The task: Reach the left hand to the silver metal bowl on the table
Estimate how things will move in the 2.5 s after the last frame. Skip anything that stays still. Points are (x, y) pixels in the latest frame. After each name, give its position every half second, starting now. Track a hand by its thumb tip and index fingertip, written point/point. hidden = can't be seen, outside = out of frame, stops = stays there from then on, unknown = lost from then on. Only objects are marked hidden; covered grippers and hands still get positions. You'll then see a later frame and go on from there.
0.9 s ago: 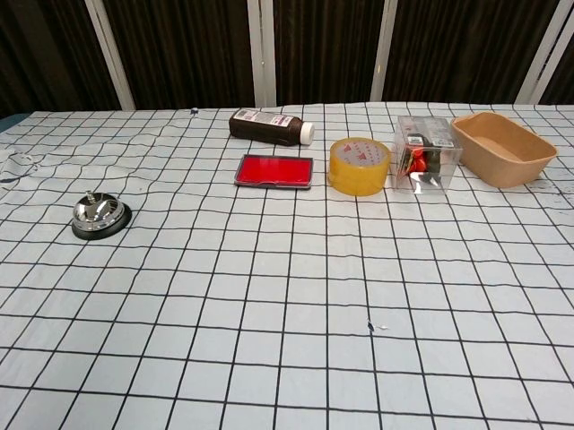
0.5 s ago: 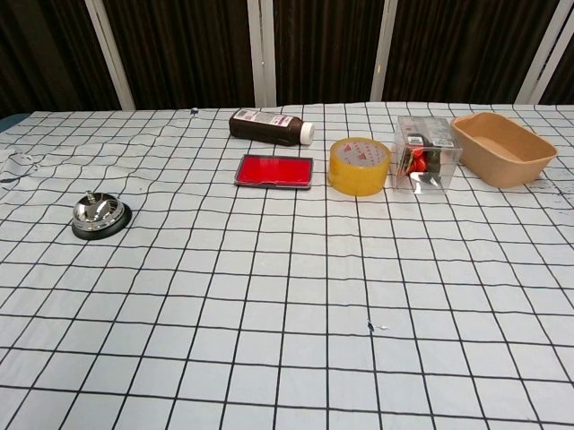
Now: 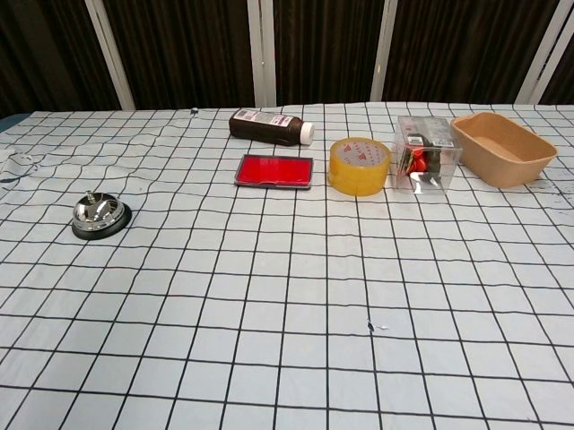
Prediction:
left robot hand: outside (30, 176)/(79, 144) (85, 199)/(126, 170) (94, 211)/(139, 189) (99, 216)/(141, 189) (99, 220)/(141, 194)

